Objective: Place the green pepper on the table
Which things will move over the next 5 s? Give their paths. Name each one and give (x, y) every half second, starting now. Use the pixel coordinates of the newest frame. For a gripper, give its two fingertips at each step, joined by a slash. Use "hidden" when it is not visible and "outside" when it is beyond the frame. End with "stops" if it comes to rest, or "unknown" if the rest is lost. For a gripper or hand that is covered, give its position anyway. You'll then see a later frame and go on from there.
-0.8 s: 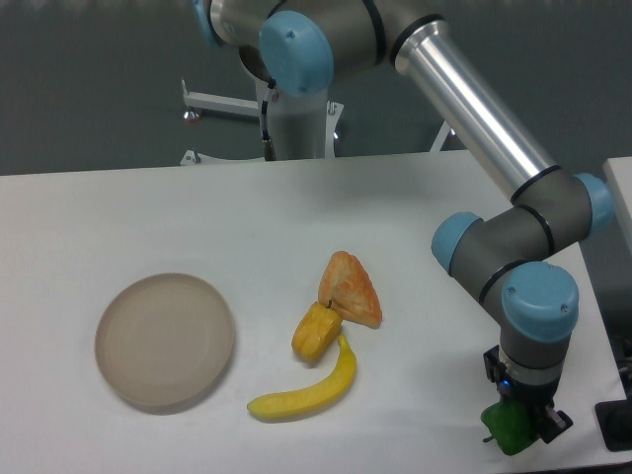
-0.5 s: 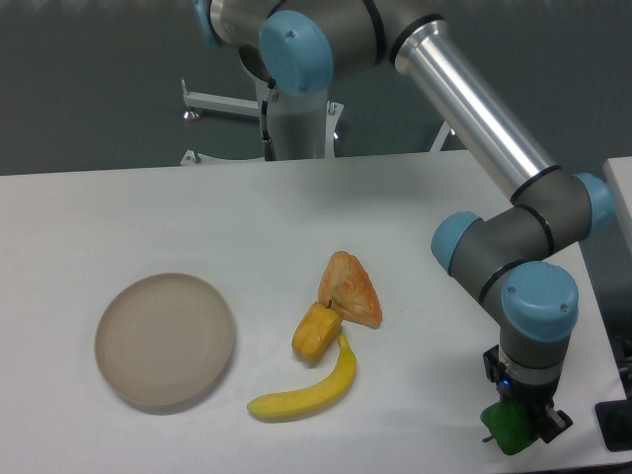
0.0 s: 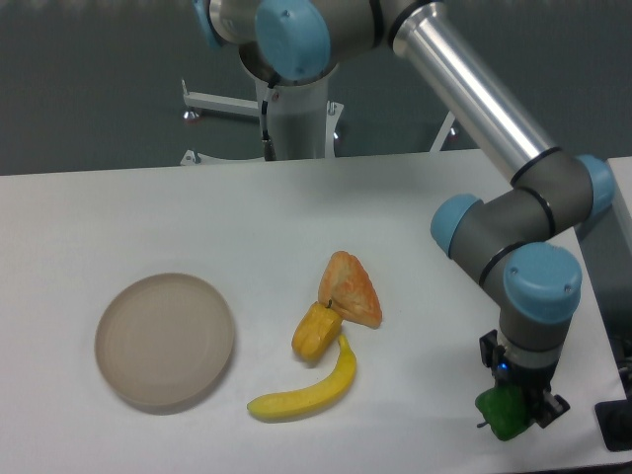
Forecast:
green pepper: (504, 412) (502, 348) (493, 295) (474, 276) (459, 274) (450, 272) (445, 273) stops
gripper: (526, 419)/(503, 393) (530, 349)/(508, 325) (515, 292)/(497, 270) (489, 281)/(473, 260) (477, 280)/(459, 260) (467, 277)/(448, 258) (461, 278)/(441, 259) (460, 279)/(440, 259) (459, 280)/(437, 259) (460, 280)/(436, 258) (466, 283)/(435, 254)

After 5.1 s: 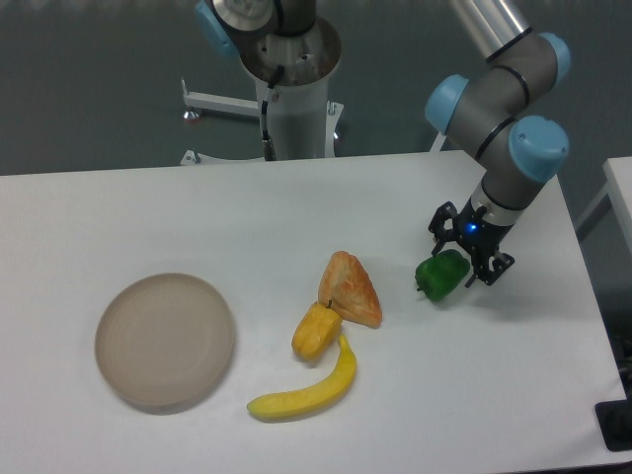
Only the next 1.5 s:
gripper: (468, 283)/(436, 253) (504, 279)/(464, 244) (559, 274)/(513, 241) (579, 285)/(531, 251)

